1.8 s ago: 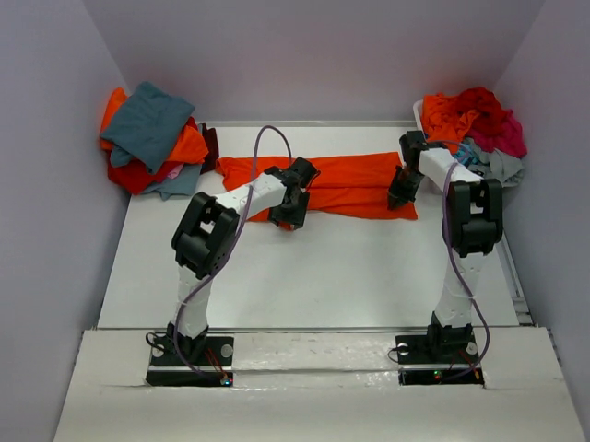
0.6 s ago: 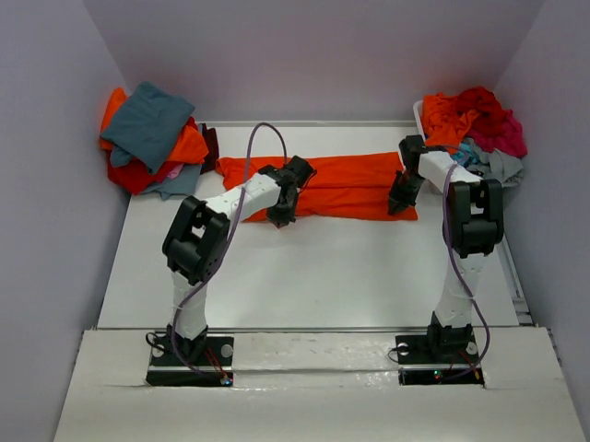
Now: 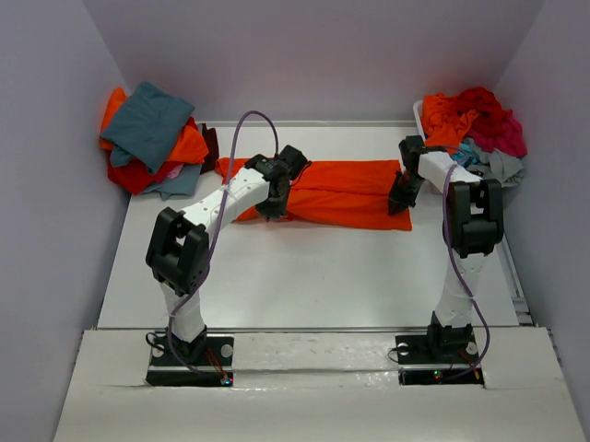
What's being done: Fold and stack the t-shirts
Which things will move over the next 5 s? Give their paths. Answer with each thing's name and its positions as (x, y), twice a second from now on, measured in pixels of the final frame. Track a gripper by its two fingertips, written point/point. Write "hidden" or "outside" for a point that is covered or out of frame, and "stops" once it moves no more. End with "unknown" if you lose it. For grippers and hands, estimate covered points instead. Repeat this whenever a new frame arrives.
orange t-shirt: (316, 192) (316, 193) (316, 193) (316, 194) (313, 195) (311, 198) (310, 201) (309, 203) (311, 204) (311, 198) (309, 188)
robot's left gripper: (269, 218)/(269, 218) (269, 217)/(270, 217) (269, 218)/(269, 218) (268, 220)/(269, 220) (262, 211)/(262, 211) (256, 215)/(275, 220) (250, 209)/(272, 210) (243, 194)/(262, 192) (241, 199)/(259, 195) (244, 180)/(260, 174) (245, 169)/(263, 163)
robot's right gripper: (391, 213)/(392, 214) (391, 214)/(392, 215) (388, 177)/(390, 178) (384, 187)/(385, 187) (383, 185)/(385, 185) (383, 185)/(385, 185) (386, 187)/(387, 188) (389, 190)/(391, 191) (393, 199)/(395, 200) (391, 189)/(393, 190) (389, 184)/(391, 185)

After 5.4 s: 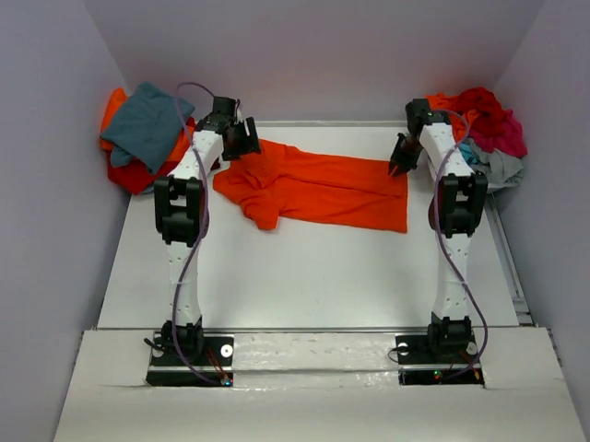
robot's left gripper: (241, 157)/(261, 152) (246, 159)/(269, 155) (244, 178)/(267, 175) (243, 181)/(265, 178) (246, 204)/(269, 202) (240, 216)/(264, 213) (227, 212)/(250, 207) (237, 212)/(257, 207) (233, 207)/(247, 201) (241, 208)/(246, 206) (237, 200)/(237, 199)
robot's right gripper: (391, 174)/(394, 175) (396, 193)/(399, 194) (388, 220)/(391, 222) (392, 228)/(395, 229) (400, 230)/(404, 231) (401, 230)/(405, 231) stops

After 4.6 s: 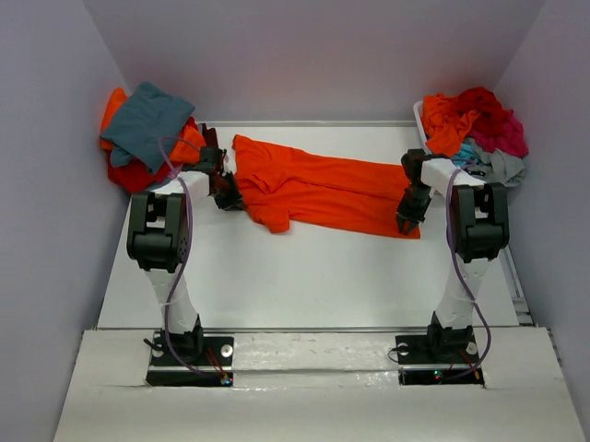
robot's left gripper: (243, 207)/(245, 206) (235, 196)/(236, 196) (223, 204)/(240, 198) (229, 214)/(246, 209) (232, 193)/(250, 188) (229, 193)/(248, 188) (230, 183)/(249, 180) (229, 188)/(251, 184) (227, 169)/(253, 164) (232, 214)/(258, 209) (240, 222)/(265, 215)

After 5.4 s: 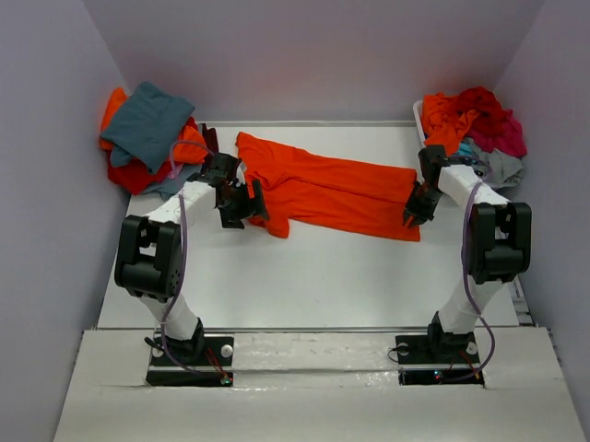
robot's left gripper: (245, 226)/(269, 218) (248, 228)/(270, 219) (237, 222)/(257, 211) (249, 222)/(264, 212) (253, 221)/(258, 218) (243, 220)/(248, 218) (234, 239)/(250, 232) (245, 230)/(258, 223) (251, 231)/(263, 224) (252, 232)/(257, 229) (247, 232)/(251, 230)

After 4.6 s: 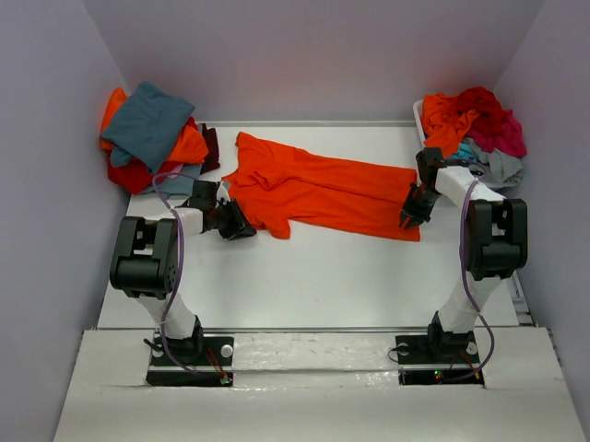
robot's left gripper: (252, 233)/(255, 231) (246, 231)/(251, 229) (244, 227)/(255, 221) (247, 221)/(252, 218) (242, 222)/(244, 221) (233, 224)/(243, 220) (237, 234)/(248, 228) (244, 227)/(254, 220) (244, 225)/(249, 222) (245, 225)/(246, 225) (237, 217)/(237, 217)

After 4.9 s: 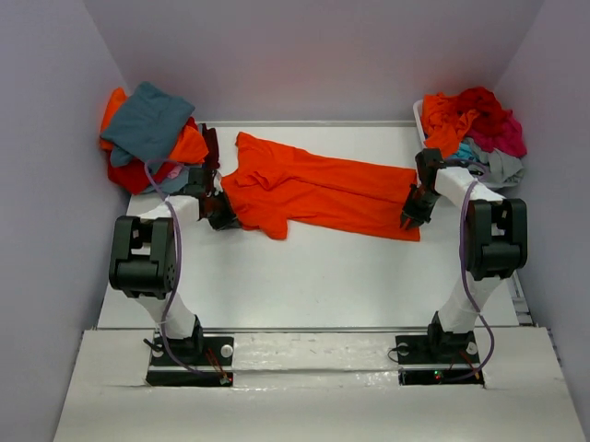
robot's left gripper: (240, 224)/(240, 224) (231, 214)/(231, 214) (223, 226)/(229, 224) (219, 216)/(229, 212) (228, 198)/(237, 195) (236, 195)/(244, 192) (234, 193)/(245, 189) (233, 191)/(246, 188) (233, 191)/(250, 188) (231, 199)/(250, 197) (232, 167)/(252, 164)
robot's right gripper: (402, 227)/(406, 229) (402, 227)/(406, 229) (402, 227)/(406, 229) (400, 226)/(404, 228) (386, 233)/(389, 235) (383, 234)/(387, 236) (386, 234)/(389, 235) (397, 226)/(401, 227) (397, 230)/(400, 232) (396, 227)/(400, 229) (390, 206)/(393, 208)

